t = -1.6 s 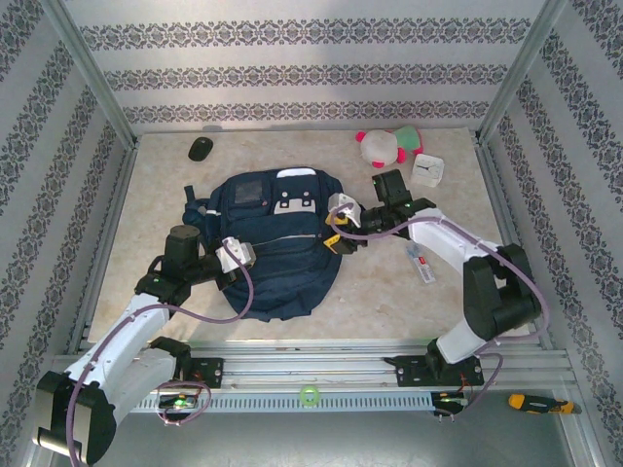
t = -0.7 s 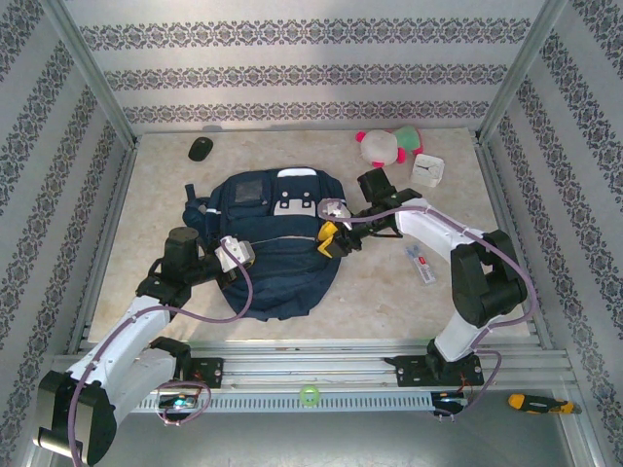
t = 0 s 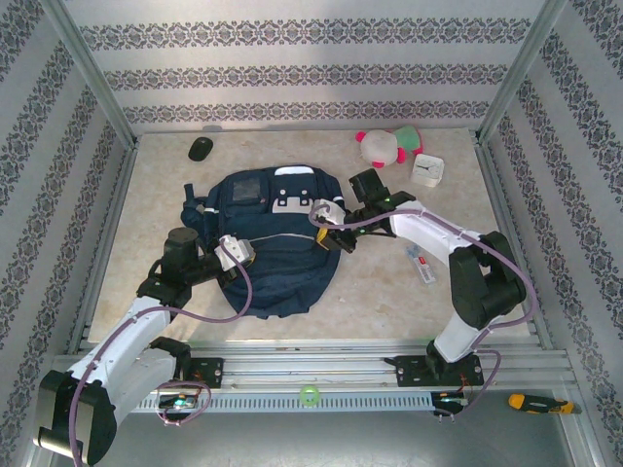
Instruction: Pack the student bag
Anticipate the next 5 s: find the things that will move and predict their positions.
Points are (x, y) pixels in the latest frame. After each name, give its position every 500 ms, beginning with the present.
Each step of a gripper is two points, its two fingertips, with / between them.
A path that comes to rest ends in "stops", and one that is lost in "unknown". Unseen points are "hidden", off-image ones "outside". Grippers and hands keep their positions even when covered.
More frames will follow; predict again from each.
robot's left gripper: (253, 252)/(253, 252) (253, 250)/(253, 250) (248, 243)/(256, 256) (284, 242)/(292, 270) (294, 234)/(302, 260) (283, 243)/(284, 244) stops
robot's right gripper: (317, 243)/(317, 241) (315, 246)/(315, 244) (322, 244)/(325, 230) (330, 248)/(333, 232) (332, 249)/(335, 233) (329, 240)/(334, 222) (309, 235)/(310, 217) (307, 246)/(306, 234) (306, 241)/(307, 238) (309, 237)/(309, 237) (302, 243)/(303, 241)

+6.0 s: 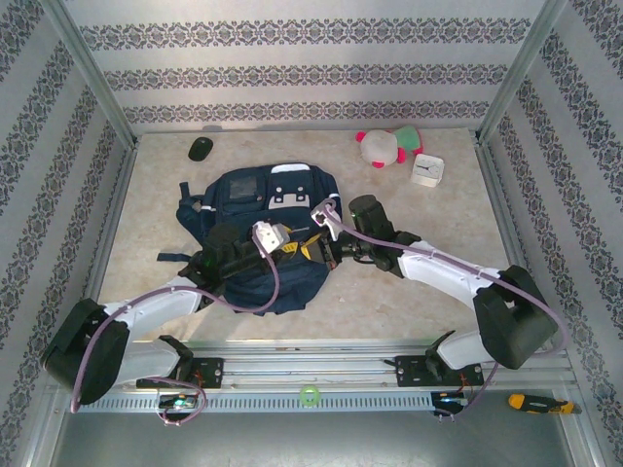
navy blue backpack: (269, 236) (276, 236) (276, 236) (277, 237) (280, 237) (285, 235) (286, 235) (287, 235) (288, 235) stops
robot's left gripper: (290, 232)/(296, 242) (237, 213)/(257, 218) (226, 258)/(243, 251) (238, 257)/(238, 257) (236, 246)/(236, 246) (244, 245)/(244, 245) (244, 243)/(244, 243) (247, 242)/(247, 242) (241, 242)/(256, 236) (255, 247)/(268, 256) (261, 246)/(276, 254)
robot's right gripper: (302, 250)/(302, 250) (318, 247)/(318, 247) (321, 248)/(321, 248) (319, 250)/(319, 250) (293, 260)/(293, 260) (268, 261)/(268, 261) (286, 245)/(297, 232) (287, 258)/(290, 241) (286, 247)/(286, 247) (285, 243)/(285, 242) (288, 236)/(288, 236)

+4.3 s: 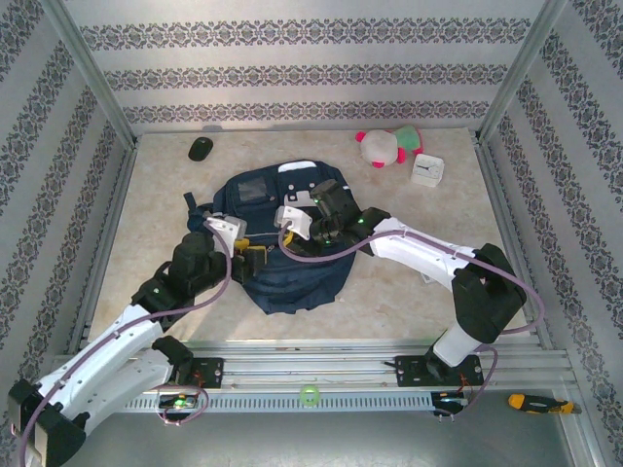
navy blue backpack: (288, 235) (291, 233) (291, 232) (291, 232) (293, 231) (292, 231) (299, 234) (299, 235) (299, 236) (299, 241) (299, 245)
robot's left gripper: (249, 243)/(265, 249) (263, 249)/(275, 256) (246, 241)/(266, 247) (257, 246)/(272, 249) (265, 244)/(265, 244) (245, 246)/(245, 246) (237, 243)/(252, 247) (257, 243)/(272, 251) (266, 246)/(267, 247) (254, 242)/(254, 242) (248, 244)/(252, 245)
robot's right gripper: (285, 242)/(285, 242) (287, 239)/(287, 239) (286, 229)/(286, 228) (283, 232)/(283, 232) (285, 229)/(285, 229) (288, 226)/(289, 226) (293, 225)/(293, 225) (293, 226)/(293, 226) (292, 226)/(292, 226) (295, 223)/(295, 223) (303, 228)/(303, 228)

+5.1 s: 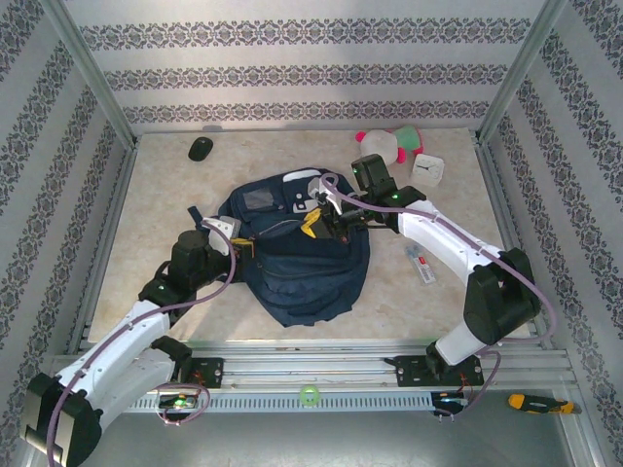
small clear stationery packet: (421, 264) (421, 264) (421, 264) (421, 264) (421, 264) (421, 264) (421, 264) (421, 262) (415, 238) (378, 215) (310, 245)
robot's left gripper: (247, 242)/(251, 244) (244, 236)/(257, 242) (270, 210)/(281, 232) (281, 217)/(282, 219) (279, 210)/(280, 212) stops
robot's right gripper: (304, 228)/(304, 228) (301, 230)/(301, 230) (293, 230)/(293, 230) (310, 220)/(317, 208) (409, 243)/(432, 237) (420, 260)/(442, 256) (416, 264)/(436, 261) (410, 264)/(430, 260) (415, 260)/(425, 258) (371, 220)/(379, 210) (311, 252)/(310, 240)

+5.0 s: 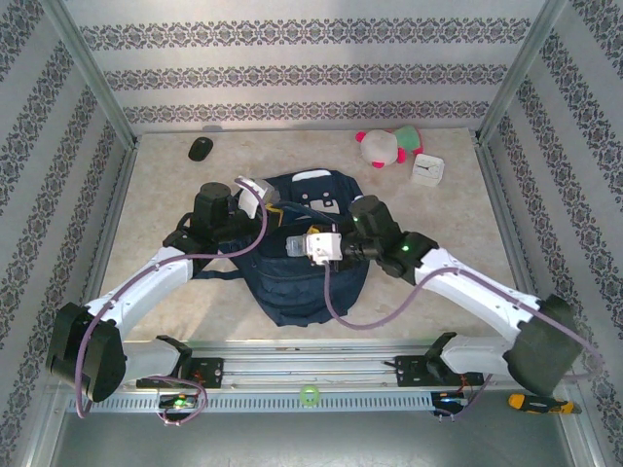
small clear stationery packet: (310, 245) (307, 238) (304, 231) (304, 227) (306, 226) (308, 226) (310, 226) (310, 226) (311, 226) (311, 227) hidden
robot's left gripper: (281, 211)/(282, 212) (281, 210)/(282, 211) (283, 212)/(284, 213) (284, 218)/(288, 223) (254, 233)/(267, 246) (261, 241)/(270, 253) (271, 248)/(271, 249) (271, 250)/(271, 251) (270, 250)/(273, 256) (274, 251)/(274, 252) (277, 262)/(277, 262)
robot's right gripper: (311, 252)/(310, 239) (310, 240)/(312, 220) (318, 225)/(323, 203) (302, 212)/(302, 212) (315, 211)/(315, 211) (316, 214)/(316, 213) (317, 212)/(317, 212) (317, 211)/(317, 211) (317, 211)/(317, 211) (317, 213)/(317, 212) (318, 258)/(319, 240)

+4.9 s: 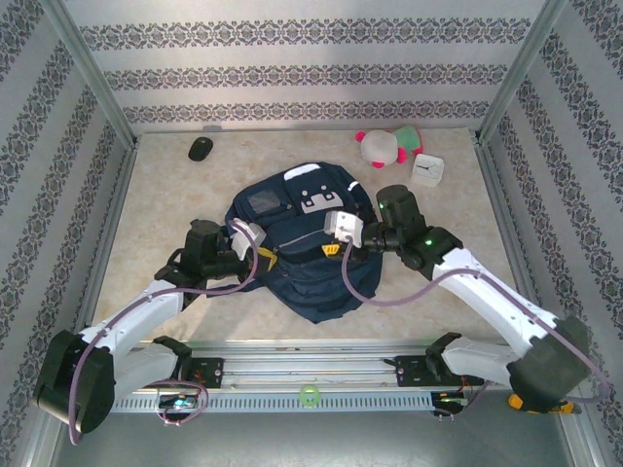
robot's left gripper: (275, 257)/(275, 258) (280, 276)/(280, 276) (293, 289)/(293, 289) (301, 287)/(301, 287) (300, 286)/(300, 287) (309, 288)/(311, 290) (297, 258)/(304, 283) (290, 248)/(288, 275) (294, 249)/(292, 263) (292, 260)/(292, 260) (296, 261)/(296, 261)
robot's right gripper: (323, 247)/(325, 230) (308, 274)/(310, 271) (304, 266)/(307, 264) (338, 234)/(353, 231) (344, 255)/(357, 259) (328, 250)/(338, 254) (359, 230)/(372, 237) (365, 249)/(379, 257) (358, 244)/(370, 251) (352, 211)/(364, 215) (332, 254)/(344, 249)

